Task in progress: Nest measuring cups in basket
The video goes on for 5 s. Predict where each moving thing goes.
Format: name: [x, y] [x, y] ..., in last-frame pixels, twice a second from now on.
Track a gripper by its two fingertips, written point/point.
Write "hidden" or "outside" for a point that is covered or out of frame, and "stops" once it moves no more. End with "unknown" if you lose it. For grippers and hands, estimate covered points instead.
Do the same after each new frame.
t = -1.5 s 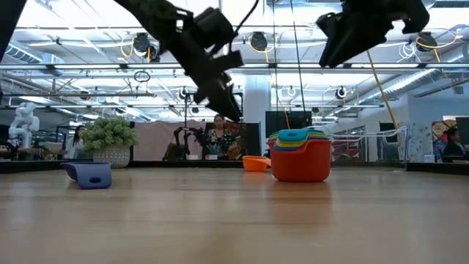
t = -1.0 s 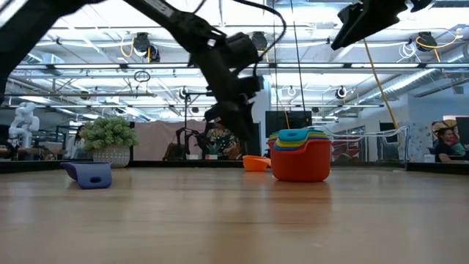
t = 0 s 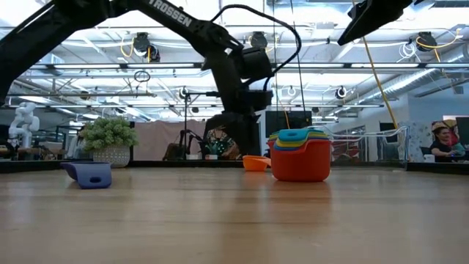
orange measuring cup: [257, 164] [257, 164] [257, 164] [257, 164] [257, 164] [251, 161] [243, 161] [236, 164] [232, 165] stops
robot's left gripper: [256, 149]/[249, 153] [261, 145]/[257, 149] [256, 149]/[253, 151] [252, 146]/[254, 149] [253, 157]/[255, 160] [244, 173]/[244, 174] [231, 179]/[231, 179] [227, 150]/[227, 150] [229, 136]/[229, 138] [217, 160]/[212, 163] [221, 167]/[216, 171]
robot's right gripper: [346, 39]/[340, 43] [345, 38]/[339, 41] [342, 33]/[335, 37] [337, 32]/[331, 35] [338, 33]/[330, 38] [337, 32]/[330, 38] [340, 32]/[332, 38] [338, 30]/[331, 36] [342, 32]/[334, 38] [345, 35]/[337, 41] [346, 35]/[338, 42]

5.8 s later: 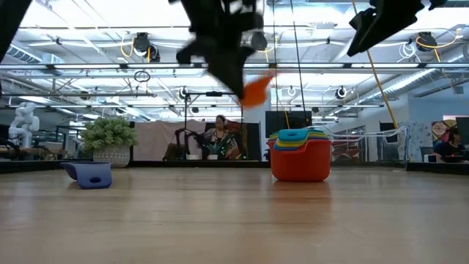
orange measuring cup: [256, 91] [280, 98] [288, 101] [295, 124] [308, 136] stops
purple measuring cup: [87, 175] [87, 175] [87, 175] [87, 175] [87, 175] [87, 175] [87, 175] [87, 175] [87, 175] [87, 175] [100, 166]
green measuring cup: [298, 144] [298, 144] [298, 144] [299, 144] [306, 144] stops
teal measuring cup: [297, 140] [297, 140] [297, 140] [299, 140] [306, 141] stops
robot's left gripper: [243, 104]/[243, 105] [269, 98]/[267, 99] [274, 111]/[273, 111] [275, 134]/[274, 134] [294, 127]/[284, 132] [254, 123]/[246, 128] [147, 114]/[147, 116] [92, 104]/[96, 103] [72, 140]/[79, 139] [73, 154]/[82, 154] [67, 163]/[77, 164]
robot's right gripper: [358, 50]/[350, 54] [353, 21]/[349, 28] [353, 20]/[348, 29] [355, 23]/[350, 30] [357, 25]/[351, 32] [358, 26]/[353, 34] [361, 36]/[354, 41] [357, 26]/[349, 32] [364, 28]/[356, 37] [371, 29]/[362, 38] [372, 30]/[363, 39]

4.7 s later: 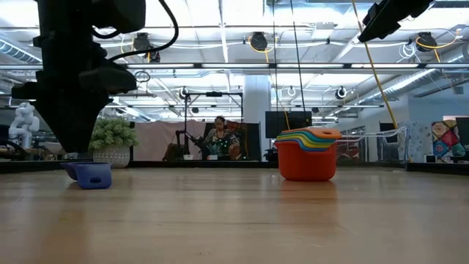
purple measuring cup: [87, 175] [109, 161] [131, 147] [158, 132] [206, 117] [254, 101] [294, 91] [301, 100] [303, 102] [307, 109] [309, 121]
robot's left gripper: [72, 154]/[82, 155] [67, 174]/[78, 174] [83, 180]/[86, 180] [176, 122]/[176, 122] [233, 49]/[234, 48] [276, 88]/[277, 88] [282, 97]/[283, 97] [288, 109]/[289, 108] [291, 108]/[292, 107] [292, 113]/[293, 112] [293, 128]/[296, 127]
robot's right gripper: [371, 29]/[362, 38] [375, 30]/[365, 39] [374, 29]/[364, 38] [373, 28]/[363, 38] [373, 28]/[363, 38] [379, 32]/[369, 41] stops

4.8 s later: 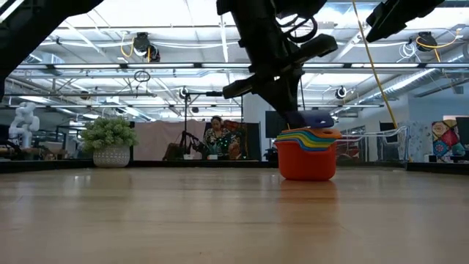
purple measuring cup: [309, 119] [311, 125] [318, 131] [318, 131] [318, 131] [318, 131] [318, 131] [320, 132] [315, 133] [309, 133] [304, 134]
robot's left gripper: [295, 123]/[296, 123] [295, 128]/[297, 127] [290, 129]/[306, 123] [306, 105]/[323, 96] outside outside outside outside outside outside outside
robot's right gripper: [381, 30]/[370, 39] [381, 30]/[370, 39] [384, 29]/[372, 39] [398, 44]/[381, 55] [401, 78]/[375, 74] [362, 99]/[326, 86] [368, 110]/[323, 96] [362, 139]/[317, 123] [339, 140]/[298, 122] [318, 137]/[282, 120] [321, 139]/[284, 122]

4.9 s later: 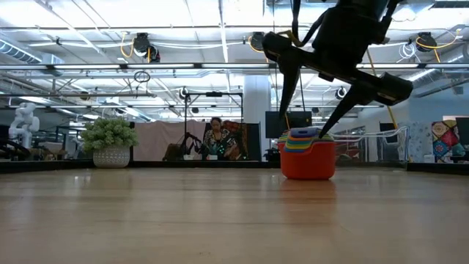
orange measuring cup: [306, 138] [302, 142] [299, 146] [303, 143] [307, 141] [309, 139] [309, 139] [309, 139] [309, 139] [312, 141] [315, 139]
purple measuring cup: [305, 133] [300, 138] [296, 143] [301, 140] [305, 137] [308, 135] [308, 135] [308, 135] [308, 135] [310, 137] [313, 135]
red measuring cup: [307, 160] [308, 159] [309, 158] [311, 159] [313, 160] [314, 160] [314, 160] [314, 160] [314, 160] [318, 159] [321, 159]
blue measuring cup: [306, 153] [306, 154] [306, 155] [308, 154] [311, 154] [313, 153] [313, 153] [313, 153] [313, 153] [316, 154] [320, 153]
yellow measuring cup: [305, 149] [304, 151] [303, 153] [307, 151] [310, 150] [312, 150] [312, 150] [312, 150] [312, 150] [315, 150] [318, 150]
green measuring cup: [305, 145] [303, 148] [302, 150] [306, 149] [309, 147] [311, 146] [311, 146] [311, 146] [311, 146] [314, 147] [317, 146]
teal measuring cup: [305, 142] [303, 145] [300, 148] [304, 146] [308, 144] [311, 142] [311, 142] [311, 142] [311, 142] [313, 144] [316, 142]
robot's right gripper: [318, 138]/[281, 120] [329, 149]/[291, 134] [305, 129]/[269, 113] [301, 114]/[271, 101] [306, 124]/[284, 116] [306, 130]/[284, 121] [324, 102]/[298, 95] [319, 126]/[291, 121] [316, 129]/[289, 124] [323, 142]/[296, 137] [320, 142]/[293, 137]

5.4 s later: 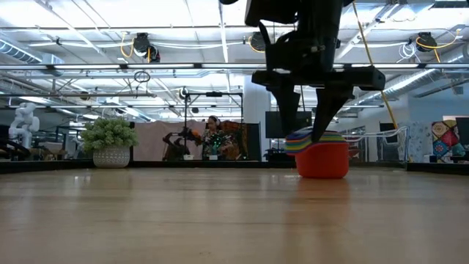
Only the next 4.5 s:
orange measuring cup: [314, 140] [314, 140] [319, 139] [321, 139] [323, 139] [317, 132] [317, 117] [322, 101] [323, 89] [323, 81]
purple measuring cup: [311, 136] [311, 136] [317, 135] [318, 135] [320, 135] [314, 129] [314, 113] [320, 98] [321, 86] [321, 78]
red measuring cup: [321, 159] [321, 159] [324, 159] [326, 159] [330, 157] [324, 150] [324, 134] [329, 116] [328, 114] [334, 113]
blue measuring cup: [320, 153] [320, 153] [323, 153] [325, 153] [328, 152] [322, 144] [322, 128] [327, 111] [328, 98] [331, 90]
yellow measuring cup: [318, 150] [318, 150] [322, 150] [324, 149] [326, 148] [321, 140] [320, 124] [325, 108] [326, 95] [327, 87]
green measuring cup: [317, 146] [317, 146] [321, 146] [323, 146] [325, 145] [319, 137] [319, 121] [324, 105] [325, 93] [326, 85]
teal measuring cup: [316, 143] [316, 143] [321, 142] [322, 142] [324, 142] [318, 134] [318, 119] [324, 103] [325, 90] [325, 83]
robot's right gripper: [315, 142]/[290, 137] [319, 143]/[294, 139] [327, 155]/[301, 150] [323, 156]/[291, 149] [320, 155]/[302, 151] [317, 153]/[301, 150] [312, 127]/[299, 124] [311, 110]/[303, 107] [308, 92]/[303, 90] [309, 92]/[304, 90]

